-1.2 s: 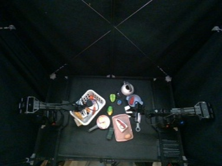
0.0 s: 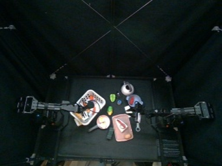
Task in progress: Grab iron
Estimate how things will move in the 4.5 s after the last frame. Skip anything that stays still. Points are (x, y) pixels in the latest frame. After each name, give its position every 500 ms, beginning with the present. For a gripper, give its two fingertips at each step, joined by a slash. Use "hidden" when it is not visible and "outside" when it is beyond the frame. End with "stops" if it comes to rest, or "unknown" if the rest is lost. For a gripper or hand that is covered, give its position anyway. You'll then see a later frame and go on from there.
robot's left gripper: (87, 110)/(90, 117) (85, 110)/(87, 118) (84, 109)/(84, 117) (85, 109)/(85, 116) (93, 107)/(93, 115) (97, 114)/(96, 123) (99, 119)/(97, 128) stops
robot's right gripper: (126, 115)/(127, 110) (126, 115)/(127, 110) (126, 115)/(127, 110) (126, 115)/(127, 110) (126, 115)/(127, 110) (128, 118)/(129, 113) (132, 137)/(131, 131) (126, 129)/(128, 124) (120, 127)/(124, 121) (120, 126)/(123, 121)

